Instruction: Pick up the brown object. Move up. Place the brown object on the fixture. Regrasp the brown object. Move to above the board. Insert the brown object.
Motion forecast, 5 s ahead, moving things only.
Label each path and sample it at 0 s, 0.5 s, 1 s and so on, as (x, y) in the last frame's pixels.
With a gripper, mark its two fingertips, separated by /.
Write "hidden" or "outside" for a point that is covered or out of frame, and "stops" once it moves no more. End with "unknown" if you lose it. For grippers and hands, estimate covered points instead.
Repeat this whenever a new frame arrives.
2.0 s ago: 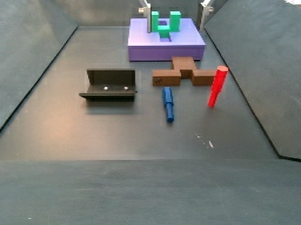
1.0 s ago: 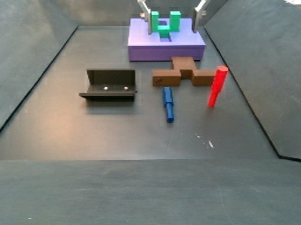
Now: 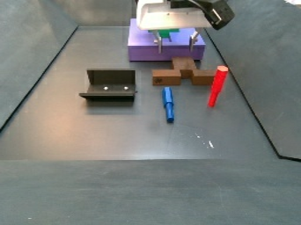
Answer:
brown T-shaped block: (184, 73) (184, 73) (184, 73) (184, 73) (183, 73) (183, 73) (183, 73) (183, 72) (177, 62) (171, 50) (156, 40)
gripper: (160, 51)/(188, 50) (167, 53)/(195, 52) (167, 59)/(195, 57) (167, 64)/(194, 63) (172, 65)/(189, 64) (173, 64)/(186, 64) (174, 65)/(186, 65) (173, 65)/(186, 65) (175, 50)/(188, 50) (164, 43)/(178, 44) (147, 32)/(161, 34)

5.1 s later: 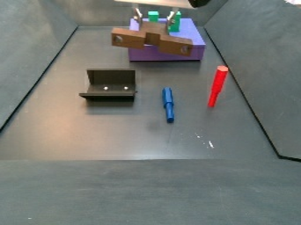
brown T-shaped block: (152, 38) (138, 34) (133, 36) (126, 38) (117, 43) (108, 49) (100, 64) (101, 73) (101, 76) stops
gripper: (145, 31)/(159, 32) (132, 26)/(146, 28) (127, 27)/(141, 28) (117, 26)/(131, 25) (109, 26)/(123, 25) (99, 34)/(114, 33) (91, 48)/(106, 47) (92, 54)/(107, 53) (93, 57)/(108, 57) (84, 59)/(118, 58) (78, 47)/(113, 46)

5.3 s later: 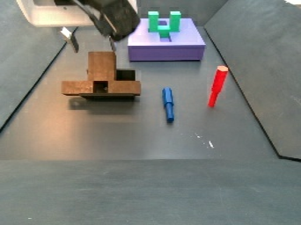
gripper: (76, 49)/(111, 48) (73, 52)/(109, 51) (75, 48)/(111, 47) (81, 46)/(115, 45) (80, 48)/(115, 48) (80, 54)/(114, 54) (81, 64)/(114, 63) (83, 65)/(116, 64) (84, 66)/(117, 65) (92, 65)/(107, 65) (89, 63)/(104, 63)

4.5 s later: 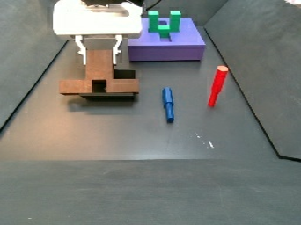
brown T-shaped block: (99, 76) (96, 74) (95, 76) (84, 39) hidden hidden hidden hidden hidden hidden (179, 0)
gripper: (92, 65)/(107, 65) (89, 63)/(104, 63) (89, 65)/(104, 65) (76, 25)/(94, 26) outside outside outside outside outside outside outside

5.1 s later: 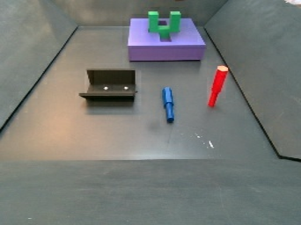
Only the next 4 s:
brown T-shaped block: (179, 0) (169, 1) (167, 3) (167, 9) (166, 14) (165, 19) (164, 23) (165, 24) (164, 28)
gripper: outside outside outside outside outside/(164, 0) (162, 5)/(163, 9) (162, 5)/(163, 9) (163, 6)/(163, 9) (162, 12)/(163, 15)

